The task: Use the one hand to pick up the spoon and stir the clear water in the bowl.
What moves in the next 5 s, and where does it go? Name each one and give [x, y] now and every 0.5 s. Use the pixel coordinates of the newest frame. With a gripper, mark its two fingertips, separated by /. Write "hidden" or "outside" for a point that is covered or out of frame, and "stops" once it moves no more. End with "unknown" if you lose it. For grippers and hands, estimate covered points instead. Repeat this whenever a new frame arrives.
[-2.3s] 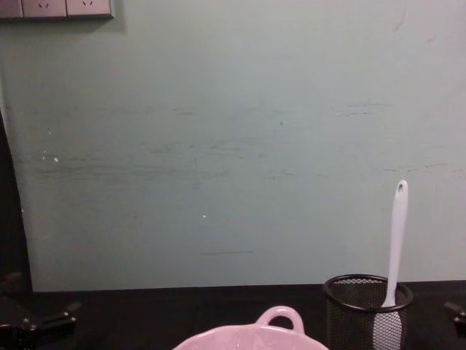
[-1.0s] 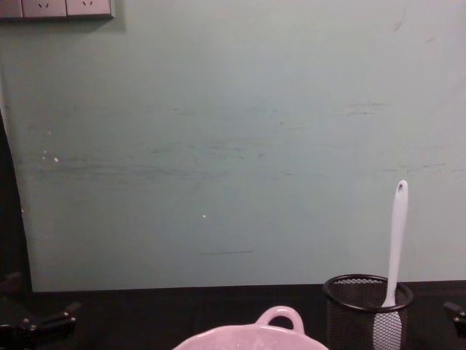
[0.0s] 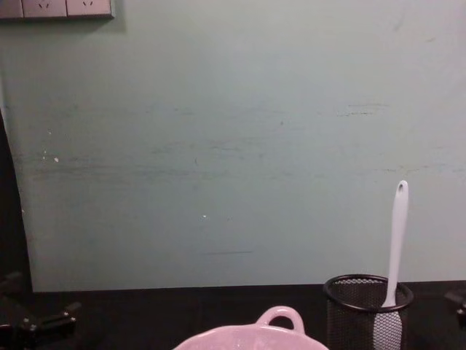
robot's right gripper: [453, 301]/outside [452, 274]/outside [422, 241]/outside [409, 227]/[460, 227] [385, 222]/[435, 223] [373, 219]/[422, 220] [368, 213]/[417, 215] [368, 214]/[416, 216] [365, 211]/[413, 213] [363, 209]/[410, 210] [369, 209]/[404, 210]

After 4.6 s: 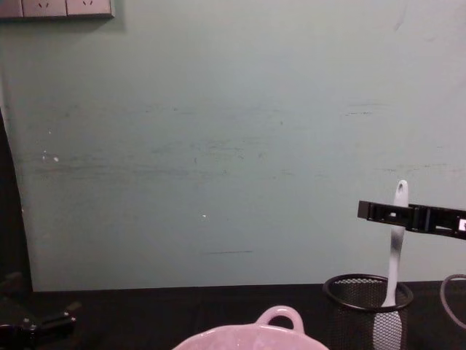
white silicone spatula: [392, 277] [392, 277] [388, 279] [390, 276] [401, 236] [354, 223] [307, 209] [259, 195] [243, 255] [229, 301] [225, 312]
robot's right gripper: [363, 209]/[410, 210] [371, 209]/[401, 210] [385, 210]/[393, 210] [388, 206]/[395, 206] [404, 163]/[411, 164] [401, 88]/[408, 90] [335, 51]/[341, 53] [248, 114]/[255, 114] [224, 175]/[231, 172] [216, 219]/[223, 215] [195, 236]/[202, 232]

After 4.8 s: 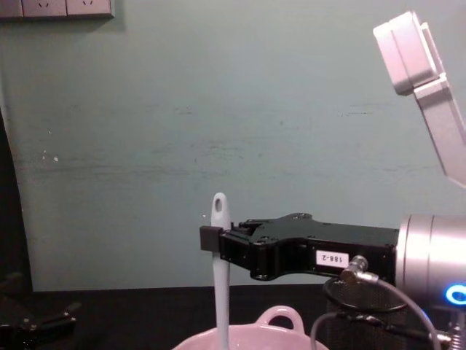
white silicone spatula: [222, 316] [230, 306] [239, 295] [245, 288] [242, 299] [207, 305] [207, 295] [238, 284] [243, 293] [227, 310] [210, 306]
robot's right gripper: [206, 236]/[213, 232] [186, 230]/[194, 226] [204, 218]/[211, 215] [234, 213]/[241, 209] [227, 216]/[234, 212] [181, 228]/[189, 223] [191, 214]/[198, 211] [224, 209]/[231, 206] [245, 213]/[251, 210] [214, 226]/[222, 222] [192, 229]/[199, 225]

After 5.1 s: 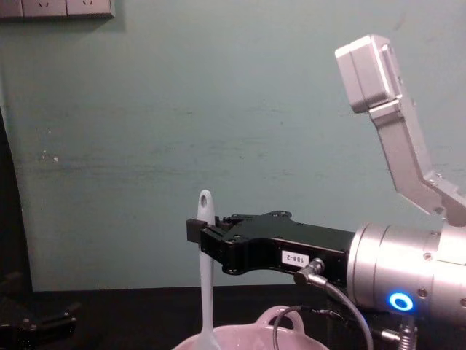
white silicone spatula: [207, 305] [233, 294] [252, 296] [230, 302] [208, 308] [240, 306] [261, 308] [233, 330] [213, 321] [245, 302] [246, 314]
robot's right gripper: [193, 228]/[200, 224] [219, 221]/[226, 218] [238, 220]/[246, 217] [207, 230]/[215, 226] [192, 233]/[200, 229] [229, 220]/[236, 216] [252, 232]/[259, 228] [217, 252]/[224, 247] [196, 244]/[204, 240] [229, 228]/[236, 224] [258, 230]/[264, 226]

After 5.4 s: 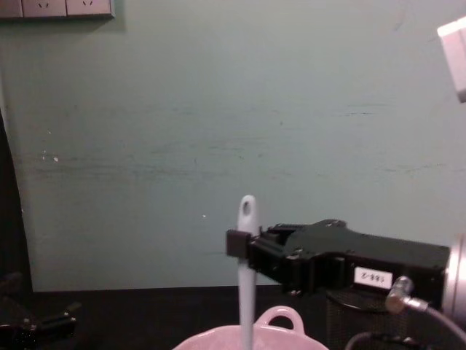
white silicone spatula: [247, 323] [251, 310] [255, 297] [271, 295] [250, 313] [229, 315] [250, 305] [264, 315] [243, 325] [231, 310] [243, 267]
robot's right gripper: [232, 241]/[239, 236] [191, 234]/[199, 230] [218, 224]/[225, 220] [265, 214]/[272, 211] [231, 237]/[239, 232] [208, 240]/[216, 236] [233, 225]/[240, 222] [260, 235]/[266, 232] [223, 256]/[230, 252] [202, 235]/[210, 231] [231, 186]/[239, 184]

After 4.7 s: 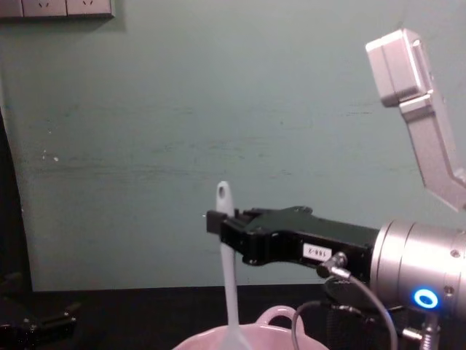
white silicone spatula: [232, 299] [251, 246] [276, 203] [315, 178] [354, 181] [377, 209] [386, 247] [387, 274] [388, 281] [388, 284] [390, 286]
robot's right gripper: [211, 220]/[219, 217] [239, 166]/[247, 164] [264, 119]/[272, 119] [312, 95]/[319, 95] [355, 106]/[362, 107] [381, 133]/[388, 134] [392, 174]/[399, 175] [393, 203]/[400, 206] [394, 211]/[401, 213] [392, 210]/[401, 213] [378, 205]/[409, 214]

